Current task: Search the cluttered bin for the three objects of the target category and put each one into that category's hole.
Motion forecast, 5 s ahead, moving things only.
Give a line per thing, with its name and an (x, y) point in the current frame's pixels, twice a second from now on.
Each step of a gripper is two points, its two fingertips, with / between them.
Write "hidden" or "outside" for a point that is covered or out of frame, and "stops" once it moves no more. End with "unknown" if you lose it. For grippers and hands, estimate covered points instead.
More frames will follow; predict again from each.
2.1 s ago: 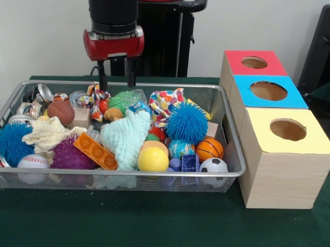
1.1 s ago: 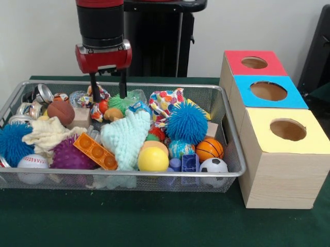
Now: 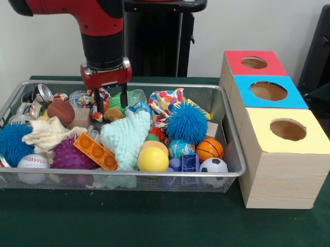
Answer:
small plush monkey: (113, 116) (113, 117) (112, 119) (111, 120) (110, 119) (108, 118) (110, 119) (114, 121) (113, 120) (106, 113) (93, 105)
green spiky ball: (124, 105) (124, 106) (123, 108) (122, 109) (122, 108) (122, 107) (123, 107) (127, 108) (125, 108) (114, 109) (99, 113)
gripper: (120, 108)/(103, 112) (118, 115)/(102, 120) (119, 127)/(103, 132) (119, 129)/(103, 134) (118, 124)/(102, 129) (115, 119)/(99, 123) (117, 120)/(102, 124) (111, 122)/(110, 122) (110, 122)/(110, 122) (101, 114)/(101, 114) (87, 104)/(86, 104)

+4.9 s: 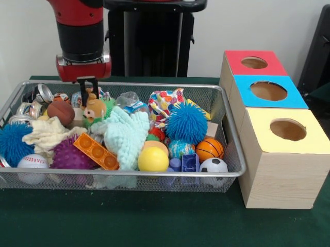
small plush monkey: (94, 107) (99, 98) (126, 85) (158, 75) (182, 70) (190, 73) (188, 72) (179, 72) (176, 71) (174, 71) (172, 70)
green spiky ball: (101, 113) (102, 109) (125, 99) (151, 91) (175, 90) (184, 93) (183, 93) (176, 93) (173, 93) (171, 93) (170, 93)
mint knitted cloth: (123, 140) (124, 139) (132, 137) (138, 134) (136, 138) stops
gripper: (89, 106)/(88, 106) (90, 95)/(90, 95) (120, 83)/(119, 83) (151, 75)/(151, 75) (174, 70)/(174, 70) (183, 74)/(183, 74) (181, 73)/(181, 73) (173, 72)/(172, 72) (169, 72)/(169, 72) (167, 72)/(167, 72) (165, 71)/(164, 71)

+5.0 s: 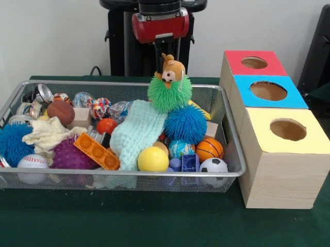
small plush monkey: (172, 70) (168, 65) (178, 56) (196, 53) (213, 57) (226, 64) (237, 73) (232, 75) (232, 76) (233, 76) (235, 74)
green spiky ball: (170, 93) (166, 89) (174, 80) (190, 78) (205, 80) (217, 85) (218, 90) stops
gripper: (165, 71)/(164, 71) (161, 68)/(161, 68) (171, 58)/(170, 58) (188, 54)/(187, 54) (205, 57)/(205, 58) (220, 66)/(219, 66) (229, 74)/(229, 74) (224, 76)/(224, 76) (224, 76)/(224, 76) (225, 76)/(225, 76) (228, 76)/(228, 76)

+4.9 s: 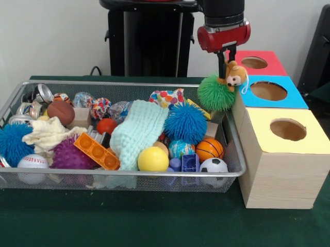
small plush monkey: (235, 75) (236, 71) (236, 67) (239, 65) (243, 64) (244, 64) (244, 63) (246, 62) (250, 62) (256, 60) (256, 54)
green spiky ball: (217, 93) (218, 88) (217, 85) (217, 84) (217, 83) (217, 83) (216, 81) (217, 79) (218, 77) (218, 75) (215, 71)
gripper: (226, 76)/(226, 76) (229, 72)/(228, 72) (228, 66)/(228, 67) (232, 66)/(232, 66) (236, 65)/(236, 65) (237, 66)/(236, 66) (236, 63)/(235, 64) (237, 62)/(237, 62) (242, 62)/(242, 62) (250, 60)/(250, 60) (252, 51)/(251, 51)

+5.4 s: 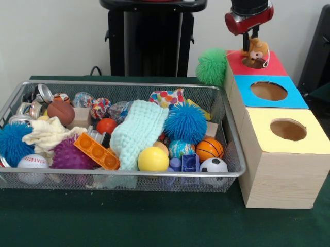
small plush monkey: (256, 49) (256, 50) (257, 39) (256, 14) (253, 0) hidden (222, 17) (195, 60) (182, 94) (185, 113) (202, 112)
green spiky ball: (213, 67) (213, 67) (213, 63) (235, 44) (264, 22) (241, 22) (205, 43) (193, 87) (191, 102) (192, 103) (194, 105)
blue spiky ball: (186, 123) (186, 123) (186, 123) (186, 123) (186, 123) (186, 123) (186, 123) (185, 124) (184, 125) (186, 127) (191, 128)
gripper: (250, 49)/(249, 49) (249, 50)/(249, 50) (251, 45)/(250, 45) (248, 7)/(248, 7) outside outside (213, 15)/(212, 15) (187, 62)/(186, 62) (174, 95)/(174, 95) (177, 115)/(177, 115) (196, 114)/(196, 115)

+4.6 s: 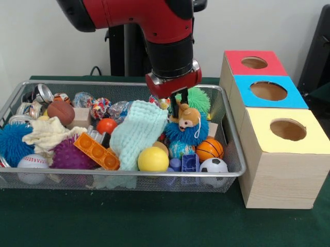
small plush monkey: (187, 116) (209, 110) (213, 99) (204, 99) (206, 101) (218, 92) (218, 81) (216, 74) (216, 68) (218, 63) (222, 59)
green spiky ball: (193, 103) (195, 106) (205, 107) (204, 107) (203, 107) (205, 108) (205, 106) (205, 102) (206, 99) (207, 97) (207, 96)
gripper: (181, 116)/(181, 116) (202, 112)/(202, 112) (206, 98)/(206, 98) (196, 100)/(195, 100) (197, 104)/(196, 104) (213, 93)/(213, 94) (214, 80)/(214, 81) (209, 74)/(209, 74) (211, 68)/(210, 68) (215, 61)/(215, 61) (221, 57)/(221, 57)

